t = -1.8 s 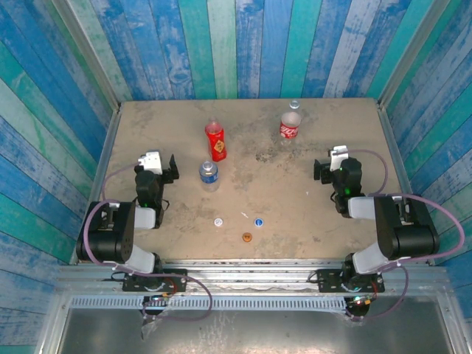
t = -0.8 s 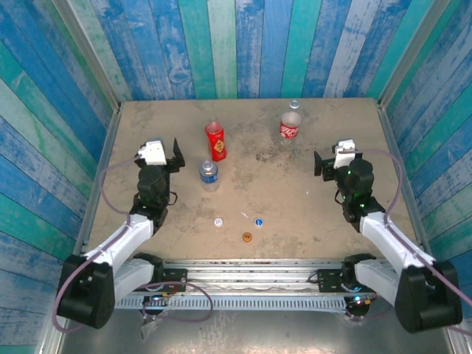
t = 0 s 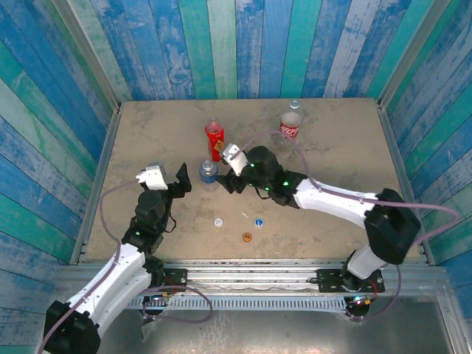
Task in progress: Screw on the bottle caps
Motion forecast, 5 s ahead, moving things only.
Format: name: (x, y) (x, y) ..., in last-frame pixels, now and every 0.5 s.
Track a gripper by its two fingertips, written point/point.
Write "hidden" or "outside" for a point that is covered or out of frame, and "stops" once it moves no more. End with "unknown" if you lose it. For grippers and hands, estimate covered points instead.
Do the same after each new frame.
clear bottle with blue label: (209, 176) (209, 176) (215, 179) (226, 184) (240, 187) stops
robot's left gripper: (160, 168)/(184, 165) (160, 169)/(184, 166) (160, 169)/(184, 166) (181, 168)/(205, 173) (223, 178)/(238, 198) (234, 175)/(248, 195) (238, 175)/(249, 189) stops
robot's right gripper: (215, 177)/(227, 160) (198, 170)/(207, 159) (200, 167)/(204, 161) (222, 172)/(227, 167) (237, 176)/(242, 171) (237, 175)/(242, 171) (237, 175)/(242, 171) (236, 176)/(243, 170) (250, 194)/(262, 183) (254, 225)/(264, 215) (254, 226)/(262, 219)

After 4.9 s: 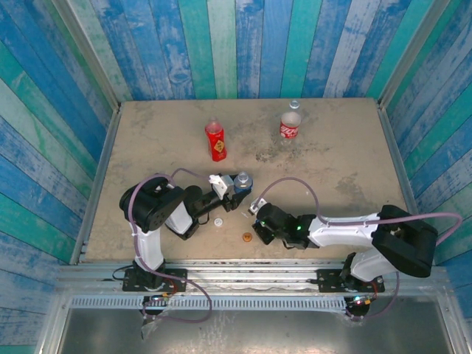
blue bottle cap: (259, 222) hidden hidden (253, 207) (246, 186) (244, 178) (243, 176) (244, 178) (245, 180) stops
robot's right gripper: (254, 226)/(262, 219) (255, 225)/(261, 220) (256, 226)/(261, 221) (252, 211)/(257, 206) (240, 187)/(246, 182) (242, 180)/(248, 175) (241, 180)/(248, 176) (241, 180)/(253, 172) (246, 176)/(253, 172) (245, 180)/(249, 178) (247, 194)/(251, 191)

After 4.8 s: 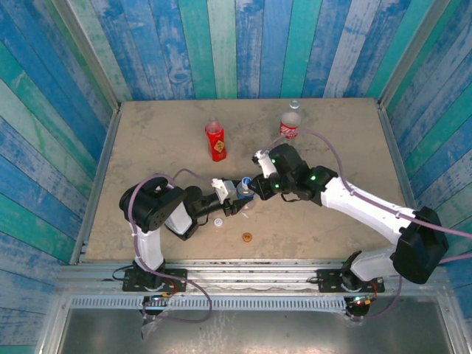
clear bottle with blue label: (246, 192) (247, 195) (253, 202) (254, 203) (254, 200) (253, 181) (253, 188) (252, 193) (251, 195) stops
blue bottle cap: (246, 181) (249, 184) (254, 194) (255, 196) (254, 192) hidden (258, 187) hidden hidden hidden hidden
robot's left gripper: (245, 183)/(252, 197) (247, 185)/(253, 200) (254, 193)/(257, 210) (255, 196)/(257, 213) (254, 191)/(257, 207) (253, 171)/(263, 186) (250, 178)/(258, 195) (253, 186)/(258, 204) stops
robot's right gripper: (248, 186)/(252, 185) (254, 196)/(262, 186) (255, 205)/(257, 186) (254, 203)/(254, 192) (253, 195)/(255, 187) (255, 172)/(263, 169) (264, 185)/(275, 168) (263, 199)/(264, 181) (260, 198)/(260, 185) (260, 196)/(260, 188) (259, 198)/(259, 190)

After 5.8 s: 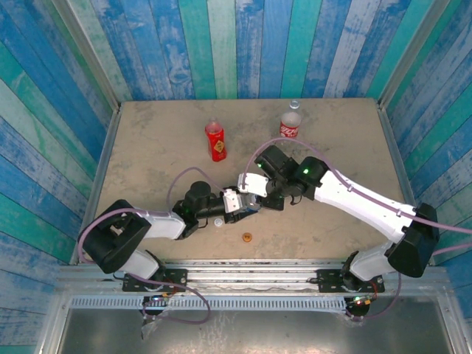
clear bottle with blue label: (251, 201) (251, 198) (251, 195) (252, 195) (252, 197) (251, 196) (250, 193) (250, 191) (253, 194) stops
robot's left gripper: (253, 193)/(257, 211) (251, 192)/(256, 209) (253, 186)/(258, 203) (255, 185)/(260, 203) (257, 186)/(261, 204) (257, 187)/(261, 204) (252, 186)/(257, 203) (251, 183)/(255, 200) (259, 193)/(258, 211) (259, 194)/(257, 213) (255, 169)/(261, 186)
robot's right gripper: (258, 202)/(259, 194) (253, 198)/(259, 194) (251, 201)/(264, 192) (261, 199)/(269, 182) (261, 200)/(263, 185) (258, 197)/(259, 188) (251, 194)/(258, 189) (256, 202)/(266, 188) (259, 200)/(261, 183) (253, 200)/(253, 192) (253, 173)/(256, 165)

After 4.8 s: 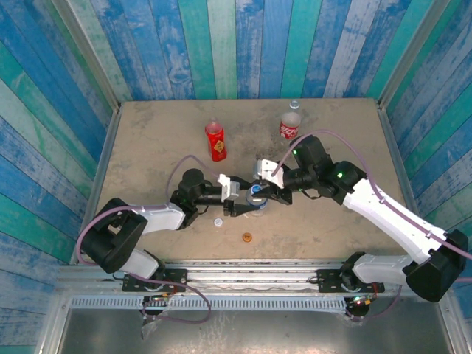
clear bottle with blue label: (257, 199) (255, 184) (254, 168) (255, 164) (257, 168) (257, 164) (254, 150) (256, 166) (257, 187) (257, 184) (257, 159)
blue bottle cap: (256, 190) (256, 176) (257, 161) (258, 157) (260, 160) (260, 156) (256, 141) (257, 159) (258, 178) (258, 176) (263, 150)
robot's left gripper: (259, 188)/(259, 207) (258, 147)/(268, 160) (254, 143)/(265, 156) (262, 172)/(263, 191) (263, 180)/(261, 199) (259, 147)/(269, 162) (257, 142)/(270, 153) (257, 162)/(261, 179) (261, 178)/(259, 197) (262, 179)/(259, 197) (258, 150)/(268, 165)
robot's right gripper: (253, 195)/(253, 186) (257, 147)/(265, 143) (258, 153)/(272, 144) (260, 184)/(268, 165) (257, 186)/(259, 178) (260, 149)/(266, 145) (260, 141)/(267, 138) (260, 173)/(269, 157) (253, 186)/(257, 172) (253, 184)/(255, 176) (258, 152)/(265, 148)

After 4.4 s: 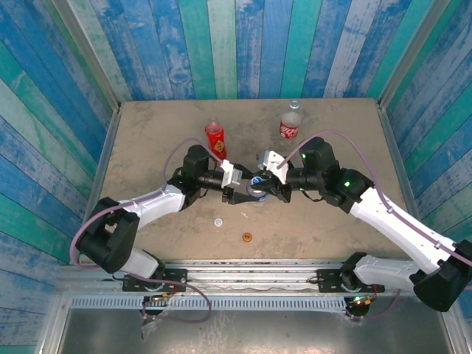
clear bottle with blue label: (257, 189) (257, 164) (254, 154) (258, 178) (259, 174) (258, 160) (257, 156) (257, 167) (257, 177) (257, 178) (255, 162)
blue bottle cap: (257, 181) (262, 156) (256, 146) (261, 173) (263, 168) (264, 152) (264, 147) (261, 157) (259, 168) (258, 169) (261, 153)
robot's left gripper: (262, 181)/(258, 199) (260, 153)/(268, 169) (252, 145)/(263, 159) (264, 174)/(264, 193) (265, 181)/(262, 200) (262, 147)/(271, 163) (258, 142)/(268, 156) (260, 166)/(260, 184) (261, 177)/(258, 195) (261, 161)/(263, 179) (254, 149)/(264, 164)
robot's right gripper: (253, 185)/(254, 178) (259, 156)/(265, 151) (253, 156)/(266, 148) (259, 184)/(267, 167) (256, 187)/(259, 179) (261, 149)/(267, 144) (260, 145)/(271, 140) (262, 178)/(271, 162) (253, 183)/(257, 174) (257, 168)/(262, 161) (257, 152)/(264, 149)

